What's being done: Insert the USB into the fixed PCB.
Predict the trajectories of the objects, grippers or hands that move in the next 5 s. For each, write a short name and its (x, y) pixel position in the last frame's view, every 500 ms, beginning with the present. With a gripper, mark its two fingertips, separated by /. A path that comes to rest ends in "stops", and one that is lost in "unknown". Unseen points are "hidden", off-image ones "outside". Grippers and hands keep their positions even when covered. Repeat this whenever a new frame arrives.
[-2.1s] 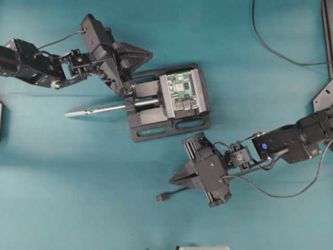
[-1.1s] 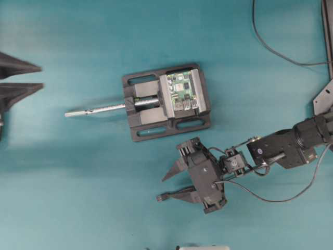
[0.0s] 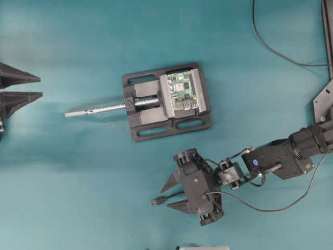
black USB cable plug: (158, 201) (158, 201) (158, 201) (158, 201) (160, 197) (165, 187) (170, 177) (184, 154) (200, 133) stops
robot's right gripper: (165, 216)/(156, 196) (165, 215)/(157, 196) (159, 216)/(151, 197) (161, 215)/(154, 196) (165, 211)/(161, 203) (167, 210)/(164, 202) (168, 186)/(167, 178) (176, 162)/(179, 154) (199, 138)/(205, 132) (199, 134)/(207, 130) (199, 136)/(207, 134)

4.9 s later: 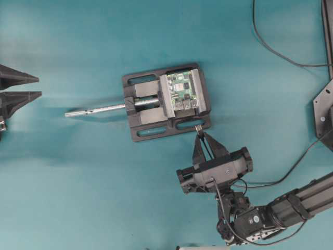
black USB cable plug: (200, 132) (198, 126) (197, 122) (197, 117) (197, 114) (197, 113) stops
robot's right gripper: (198, 137)/(207, 134) (196, 131)/(205, 129) (196, 127)/(204, 125) (196, 121)/(205, 120) (195, 119)/(204, 117) (195, 118)/(204, 116) (195, 117)/(204, 115) (192, 116)/(201, 114) (194, 114)/(202, 113) (195, 113)/(204, 112) (191, 111)/(200, 109)

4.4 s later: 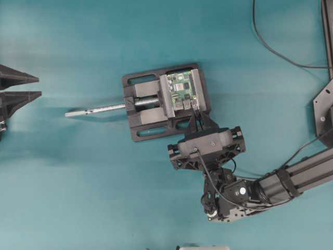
robot's right gripper: (195, 114)/(204, 112) (191, 111)/(200, 110) (191, 109)/(199, 108) (189, 110)/(197, 108) (188, 110)/(197, 109) (188, 113)/(197, 111) (182, 122)/(200, 118) (183, 127)/(203, 123) (201, 112)/(221, 105) (224, 92)/(240, 78) (260, 82)/(267, 68)

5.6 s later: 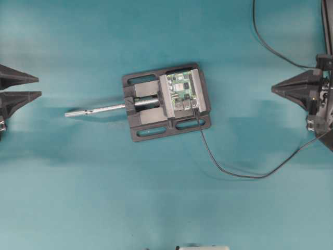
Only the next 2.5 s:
robot's right gripper: (271, 94)/(272, 89) (271, 97)/(272, 92) (275, 143)/(274, 138) (278, 150)/(276, 145) stops

